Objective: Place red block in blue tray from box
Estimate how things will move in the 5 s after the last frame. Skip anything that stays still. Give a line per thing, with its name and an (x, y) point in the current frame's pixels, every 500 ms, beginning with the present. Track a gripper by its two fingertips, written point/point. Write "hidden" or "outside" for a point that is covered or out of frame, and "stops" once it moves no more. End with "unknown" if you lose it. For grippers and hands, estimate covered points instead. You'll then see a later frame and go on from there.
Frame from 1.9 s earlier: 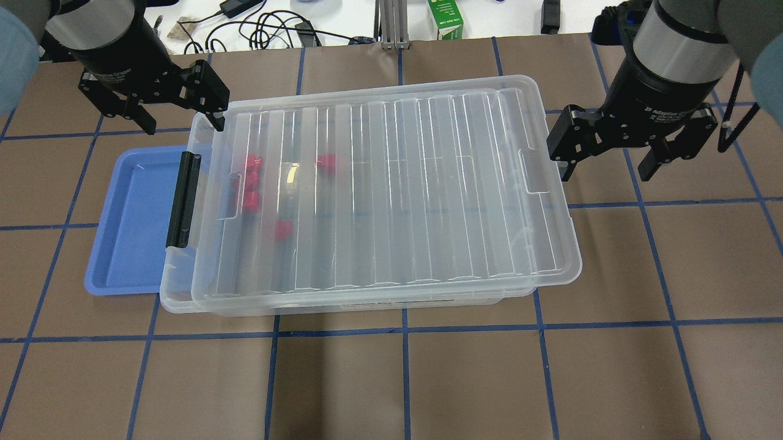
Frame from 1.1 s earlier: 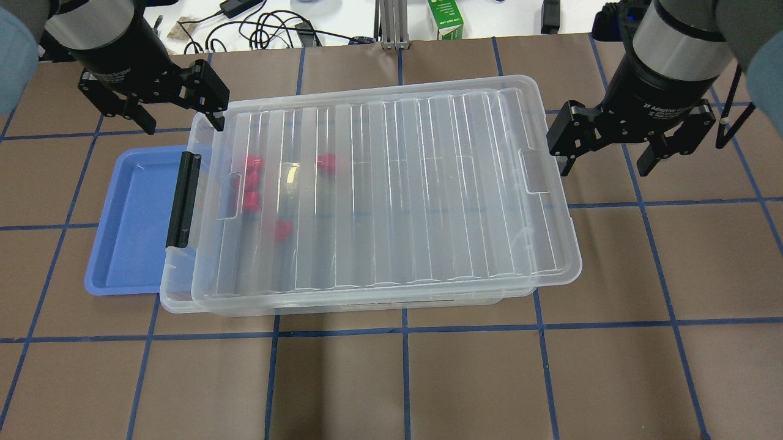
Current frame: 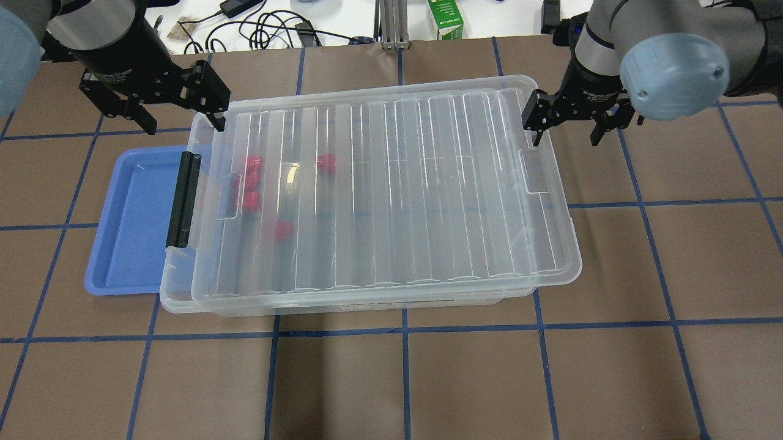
clear plastic box lid: (379, 189) (381, 189) (383, 189) (393, 188) (413, 187) (439, 186) (457, 185) (466, 185) (473, 185) stops
robot's right gripper: (538, 141)/(592, 141) (539, 148)/(591, 148) (540, 150)/(592, 149) (554, 146)/(606, 144) (574, 143)/(625, 141) (598, 142)/(649, 139) (618, 141)/(669, 139) (628, 141)/(680, 139) (634, 142)/(685, 140) stops

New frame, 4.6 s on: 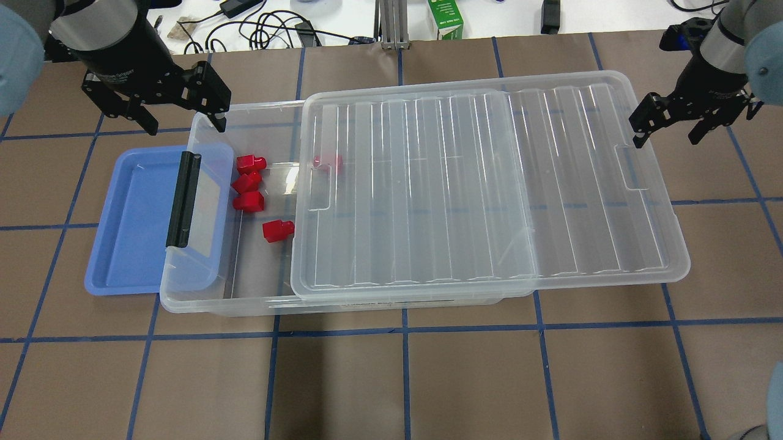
robot's left gripper: (158, 130)/(221, 127) (159, 130)/(221, 127) (168, 140)/(226, 147) (196, 156)/(235, 183) (220, 180)/(243, 217) (240, 202)/(254, 240) (249, 210)/(258, 248) (252, 215)/(261, 253) (258, 220)/(265, 257) (263, 222)/(268, 259) (265, 219)/(269, 256)
robot's right gripper: (639, 143)/(690, 140) (638, 143)/(690, 141) (639, 138)/(693, 135) (648, 142)/(711, 142) (624, 151)/(693, 151) (589, 167)/(660, 169) (587, 173)/(658, 176) (574, 182)/(648, 187) (564, 183)/(636, 187) (562, 172)/(633, 176) (559, 169)/(629, 173)

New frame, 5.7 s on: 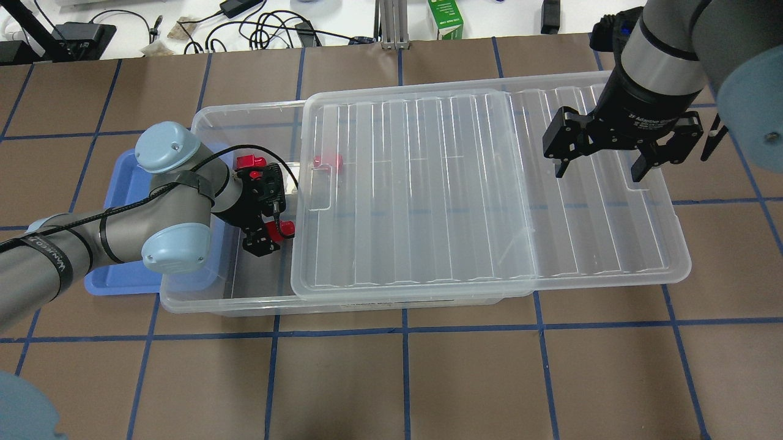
clear plastic box lid: (478, 185) (478, 185) (478, 185) (478, 185) (478, 185) (478, 185) (478, 185) (478, 185) (478, 185) (469, 185) (448, 185)
red block: (279, 230) (280, 229) (272, 222) (259, 211) (224, 183) (180, 162) (150, 183) (120, 203) (123, 213) (134, 215) (143, 215)
robot's left gripper: (272, 215)/(276, 249) (275, 220)/(277, 241) (272, 220)/(274, 234) (252, 209)/(254, 224) (221, 181)/(227, 196) (151, 159)/(162, 171) (64, 185)/(77, 193) (97, 207)/(108, 213) (119, 218)/(130, 222) (130, 222)/(142, 224) (138, 218)/(151, 219)
robot's right gripper: (561, 172)/(631, 176) (561, 173)/(631, 177) (561, 172)/(631, 176) (567, 166)/(636, 171) (619, 157)/(689, 160) (698, 159)/(765, 157) (706, 157)/(765, 154) (684, 170)/(736, 168) (666, 181)/(716, 180) (656, 180)/(705, 179) (630, 178)/(679, 179)

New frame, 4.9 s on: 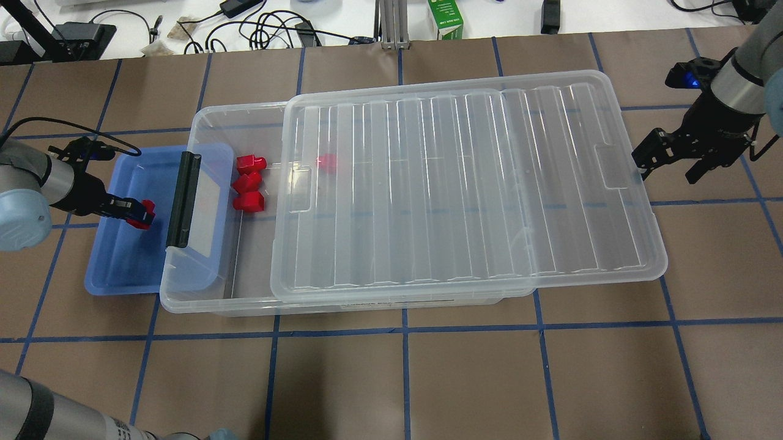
clear plastic box lid: (458, 185) (422, 187) (386, 190) (378, 191) stops
robot's left gripper: (138, 219)/(150, 220) (121, 209)/(150, 209) (86, 189)/(126, 190) (68, 159)/(115, 162) (114, 136)/(172, 140) (135, 134)/(195, 135) (147, 120)/(209, 117) (159, 125)/(223, 123) (148, 127)/(213, 125) stops
robot's right gripper: (639, 179)/(688, 179) (602, 177)/(652, 180) (565, 174)/(616, 179) (556, 172)/(607, 177) (563, 154)/(615, 158) (585, 123)/(647, 129) (558, 156)/(626, 164) (553, 163)/(623, 170) (554, 160)/(625, 166) stops

